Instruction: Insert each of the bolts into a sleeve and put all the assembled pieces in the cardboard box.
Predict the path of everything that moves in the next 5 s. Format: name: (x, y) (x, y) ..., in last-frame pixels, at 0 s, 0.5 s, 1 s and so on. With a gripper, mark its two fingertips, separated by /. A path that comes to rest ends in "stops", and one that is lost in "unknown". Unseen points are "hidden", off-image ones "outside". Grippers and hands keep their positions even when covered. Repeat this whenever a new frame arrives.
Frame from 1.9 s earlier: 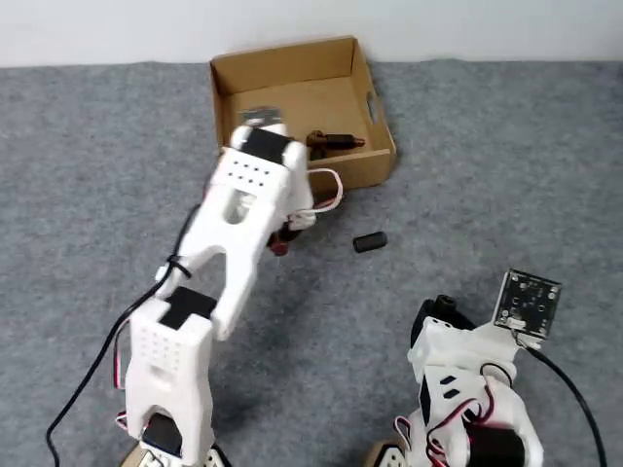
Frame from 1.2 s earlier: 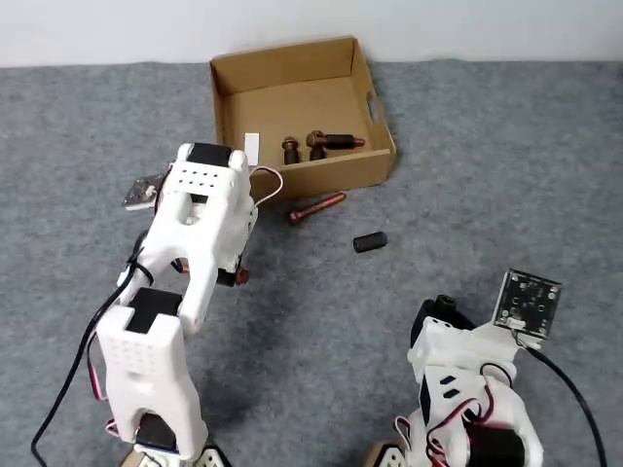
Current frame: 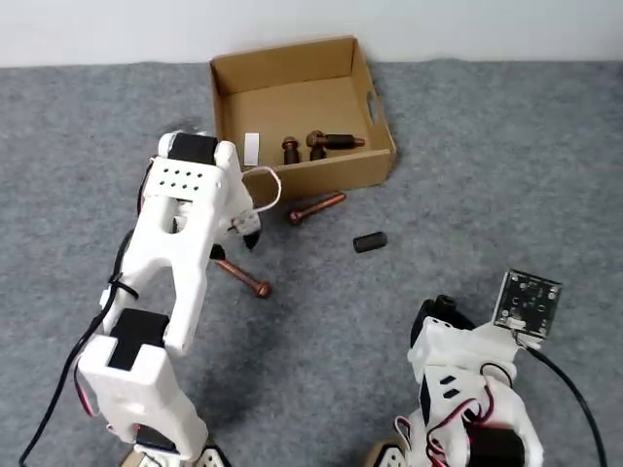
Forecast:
copper bolt: (243, 278) (243, 278) (242, 278) (243, 276) (246, 273) (246, 274) hidden (247, 279) (220, 305) (222, 291) (237, 292)
black sleeve: (444, 307) (443, 308) (443, 308) (443, 308) (443, 308) (452, 309) (452, 309) (442, 309) (414, 310) (380, 318) (345, 331)
left gripper: (219, 258)/(251, 247) (231, 250)/(235, 274) (241, 265)/(237, 295) (250, 272)/(244, 300) (259, 272)/(253, 293) (265, 269)/(261, 286) (273, 249)/(270, 266) (248, 259)/(260, 268) (210, 283)/(230, 286) (207, 275)/(231, 279) (219, 276)/(243, 280)
right gripper: (429, 304)/(455, 311) (428, 305)/(454, 312) (428, 305)/(454, 312) (428, 305)/(454, 312) (428, 305)/(454, 312) (437, 305)/(462, 314) (437, 305)/(462, 314) (427, 305)/(453, 313) (399, 309)/(425, 313) (367, 319)/(391, 318) (333, 335)/(355, 326)

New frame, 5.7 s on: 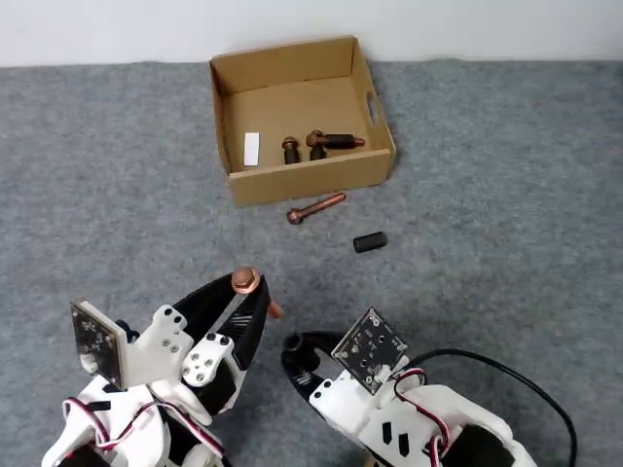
copper bolt: (258, 294) (268, 308) (275, 319) (281, 333) (293, 342) (329, 312) (350, 249) (365, 182) (351, 130) hidden hidden
black sleeve: (296, 348) (296, 347) (296, 345) (293, 344) (294, 345) (328, 314) (349, 252) (364, 185) (350, 132) hidden hidden
left gripper: (235, 276)/(261, 282) (245, 290)/(272, 298) (254, 301)/(280, 310) (263, 317)/(288, 327) (266, 323)/(310, 347) (211, 292)/(230, 301) (186, 295)/(198, 299) (173, 308)/(185, 312) (164, 314)/(176, 317) stops
right gripper: (285, 356)/(305, 338) (285, 354)/(305, 335) (284, 353)/(306, 334) (283, 352)/(302, 331) (286, 352)/(302, 324) (317, 312)/(341, 296) (334, 246)/(364, 239) (347, 176)/(380, 177) (335, 126)/(364, 128) (319, 135)/(344, 132) (317, 151)/(343, 146)

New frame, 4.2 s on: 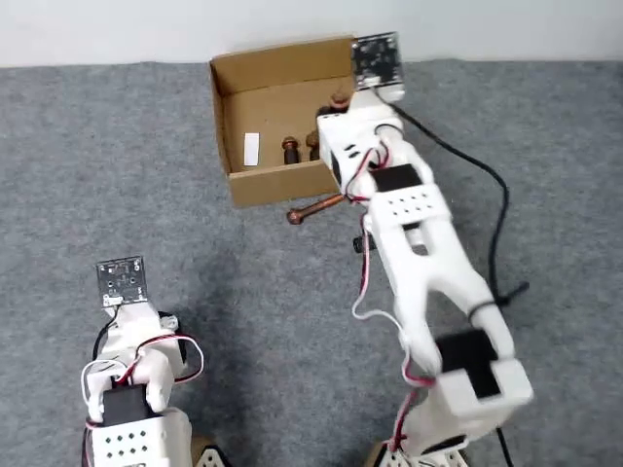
copper bolt: (338, 114) hidden hidden hidden hidden hidden hidden hidden hidden (326, 157) (326, 157)
black sleeve: (337, 115) hidden hidden hidden hidden hidden hidden hidden hidden (325, 160) (325, 160)
black sleeve: (370, 241) (370, 241) (370, 241) (370, 241) (370, 241) (366, 242) (346, 243) (326, 245) (318, 245) (318, 245) hidden
right gripper: (324, 112)/(349, 112) (316, 150)/(340, 146) (317, 152)/(346, 146) (334, 186)/(362, 172) (359, 239)/(382, 217) (360, 252)/(383, 230) (353, 256)/(375, 232) (345, 260)/(366, 235) (327, 258)/(349, 231) (308, 256)/(334, 235) (309, 258)/(329, 244)

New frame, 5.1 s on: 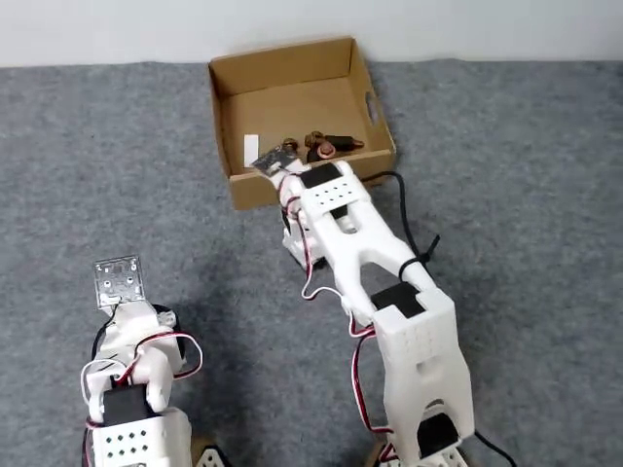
black sleeve: hidden hidden hidden hidden (449, 314) (453, 310) (462, 311) stops
left gripper: (158, 307)/(171, 311) (158, 307)/(171, 311) (158, 307)/(171, 311) (157, 306)/(170, 309) (159, 279)/(170, 280) (173, 263)/(191, 265) (228, 213)/(248, 217) (259, 197)/(277, 208) (276, 206)/(291, 226) (296, 201)/(310, 221) (299, 209)/(307, 227)
right gripper: (310, 259)/(328, 245) (318, 247)/(338, 234) (384, 276)/(407, 272) (428, 308)/(452, 314) (431, 314)/(458, 324) (434, 310)/(461, 322) (443, 310)/(470, 324) stops

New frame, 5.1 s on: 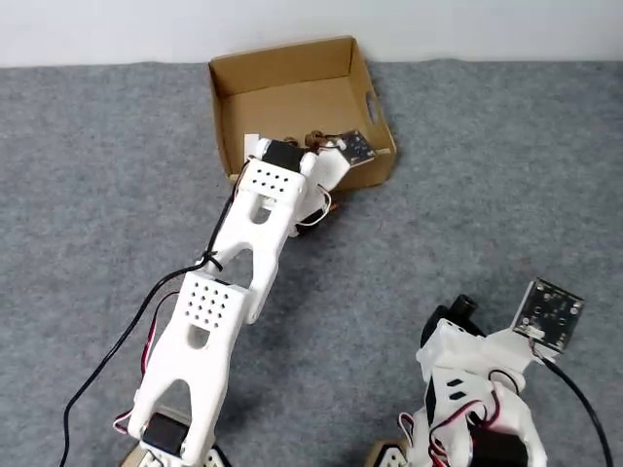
copper bolt: (312, 214) (290, 232) (268, 250) (274, 257) (281, 264) (285, 269) (285, 269) (285, 269) (285, 269) (285, 270) hidden
left gripper: (299, 211)/(305, 229) (279, 235)/(291, 245) (259, 259)/(276, 261) (256, 270)/(287, 270) (253, 282)/(298, 279) (253, 275)/(286, 298) (249, 250)/(253, 292) (264, 250)/(262, 284) (288, 259)/(284, 287) (296, 269)/(291, 288) (308, 277)/(304, 293)

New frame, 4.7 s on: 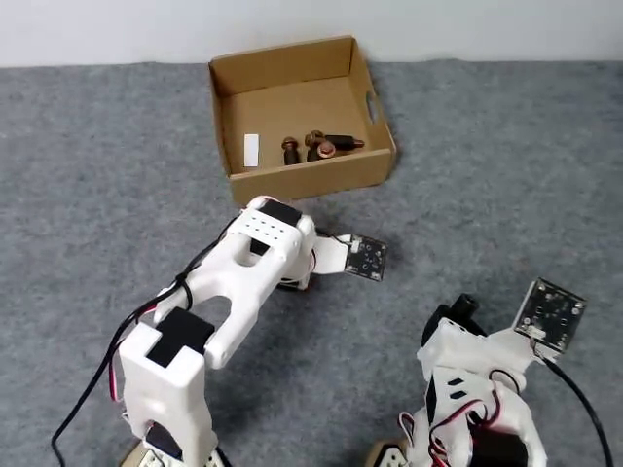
copper bolt: (285, 270) hidden hidden hidden (246, 263) (236, 262) (256, 265) (261, 274) (267, 283) (276, 282) (279, 302)
black sleeve: (462, 310) (462, 310) (443, 312) (418, 313) (393, 315) (346, 318) (294, 326) stops
left gripper: (297, 272)/(292, 289) (316, 280)/(311, 296) (296, 273)/(300, 286) (268, 262)/(281, 272) (239, 252)/(262, 258) (223, 245)/(249, 249) (237, 247)/(264, 253) (240, 256)/(268, 262) (247, 263)/(273, 269) (259, 260)/(284, 267) (262, 285)/(288, 292)
right gripper: (443, 308)/(470, 322) (443, 308)/(470, 322) (424, 312)/(451, 322) (401, 316)/(428, 323) (377, 320)/(405, 323) (334, 329)/(358, 321) (286, 339)/(306, 323) (280, 339)/(299, 320) stops

